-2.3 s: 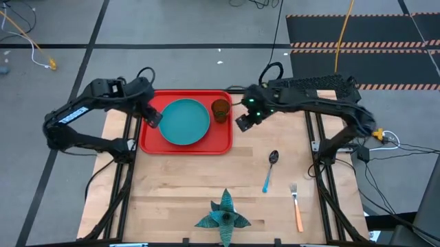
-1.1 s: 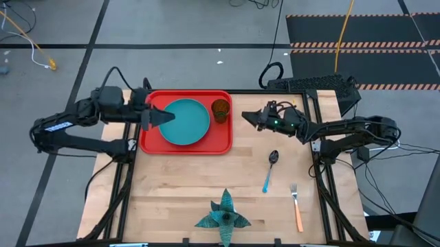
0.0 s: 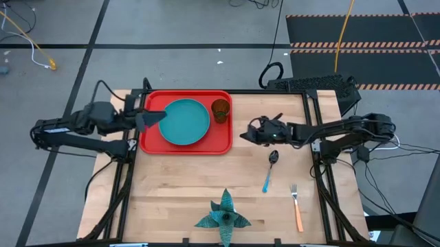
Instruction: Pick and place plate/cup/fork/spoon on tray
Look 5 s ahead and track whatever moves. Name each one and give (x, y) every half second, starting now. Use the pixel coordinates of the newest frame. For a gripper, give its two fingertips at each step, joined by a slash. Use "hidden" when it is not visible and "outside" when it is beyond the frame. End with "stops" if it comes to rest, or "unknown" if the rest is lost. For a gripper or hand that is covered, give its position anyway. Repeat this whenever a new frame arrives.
red tray: (186, 122) (186, 122) (186, 122) (186, 122) (186, 122) (186, 122) (186, 122) (184, 122) (184, 122) (191, 127) (204, 134)
teal plate: (184, 121) (184, 121) (184, 121) (184, 121) (184, 121) (184, 121) (184, 121) (182, 121) (181, 121) (189, 126) (200, 133)
olive translucent cup: (221, 110) (221, 110) (221, 110) (221, 110) (221, 110) (221, 110) (221, 110) (218, 110) (218, 110) (227, 115) (238, 118)
robot's left gripper: (166, 112)/(167, 114) (154, 107)/(154, 109) (152, 107)/(152, 109) (152, 107)/(153, 109) (153, 111)/(153, 113) stops
robot's right gripper: (239, 134)/(241, 135) (226, 142)/(229, 142) (230, 143)/(234, 143) (229, 139)/(233, 139) (227, 139)/(230, 140) (227, 141)/(231, 141) (228, 142)/(231, 142) (225, 139)/(228, 140) (225, 139)/(227, 139) (232, 148)/(234, 148) (247, 150)/(250, 150)

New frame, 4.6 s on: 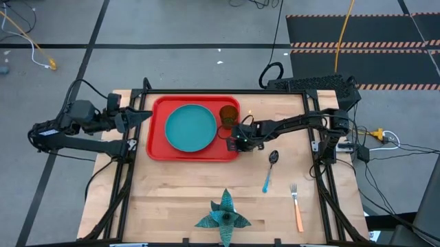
red tray: (193, 128) (206, 135) (211, 147) (211, 149) (214, 145) (216, 148) (218, 150) stops
teal plate: (190, 128) (202, 134) (207, 146) (208, 149) (211, 145) (213, 147) (216, 150) stops
olive translucent cup: (229, 117) (240, 119) (247, 131) (248, 134) (252, 133) (255, 137) (257, 139) (259, 139) (261, 136) stops
robot's right gripper: (235, 150)/(237, 150) (250, 151)/(252, 151) (256, 166)/(259, 166) (258, 166)/(260, 166) (258, 167)/(261, 168) (263, 174)/(266, 175) (267, 175)/(270, 176) (268, 175)/(271, 175) (268, 170)/(274, 170) (263, 171)/(269, 171) (261, 178)/(267, 179)

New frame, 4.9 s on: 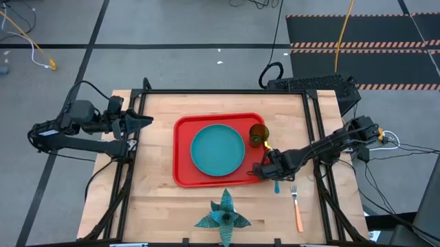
robot's left gripper: (155, 119)/(153, 122) (155, 120)/(153, 123) (155, 121)/(153, 124) (155, 122)/(153, 125) (155, 122)/(153, 125) (156, 120)/(155, 122) (164, 119)/(163, 121) (170, 118)/(170, 121) stops
robot's right gripper: (262, 176)/(268, 177) (261, 181)/(267, 182) (259, 183)/(265, 184) (261, 181)/(267, 182) (263, 174)/(269, 175) (272, 148)/(277, 148) (270, 134)/(276, 131) (266, 132)/(271, 129) (260, 134)/(265, 130) (256, 132)/(260, 128) (252, 127)/(257, 123)

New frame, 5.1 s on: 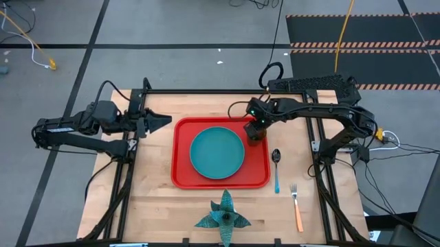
olive translucent cup: (256, 134) (253, 129) (253, 125) stops
robot's right gripper: (251, 125)/(256, 122) (251, 119)/(256, 116) (254, 115)/(259, 112) (253, 114)/(258, 111) (252, 114)/(258, 111) (253, 115)/(258, 112) (247, 111)/(252, 109) (242, 110)/(245, 109) (251, 143)/(256, 143) (239, 143)/(241, 146) (254, 111)/(249, 115)

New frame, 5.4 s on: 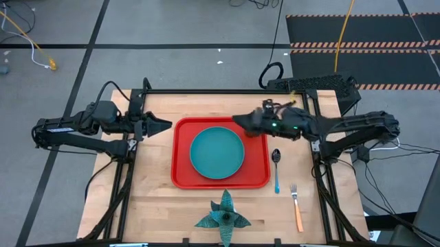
teal plate: (217, 152) (217, 152) (217, 152) (217, 152) (217, 152) (217, 153) (220, 154) (223, 155) stops
robot's right gripper: (235, 115)/(236, 118) (226, 143)/(233, 142) (235, 153)/(242, 151) (241, 155)/(248, 154) (237, 156)/(244, 155) (240, 155)/(247, 155) (246, 155)/(254, 154) (248, 160)/(256, 159) (247, 165)/(255, 163) (245, 163)/(252, 161) (254, 156)/(262, 154)

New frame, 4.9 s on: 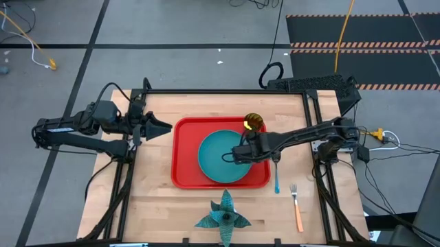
blue-handled spoon: (276, 171) (276, 171) (276, 171) (276, 171) (276, 171) (276, 171) (278, 171) (280, 171) (280, 164) (250, 139) hidden
robot's right gripper: (249, 156)/(257, 154) (266, 164)/(274, 162) (272, 172)/(280, 171) (277, 166)/(283, 166) (272, 167)/(278, 167) (272, 168)/(277, 168) (276, 168)/(278, 168) (279, 168)/(279, 168) (282, 162)/(282, 162) (251, 137)/(251, 137) (213, 138)/(213, 138)

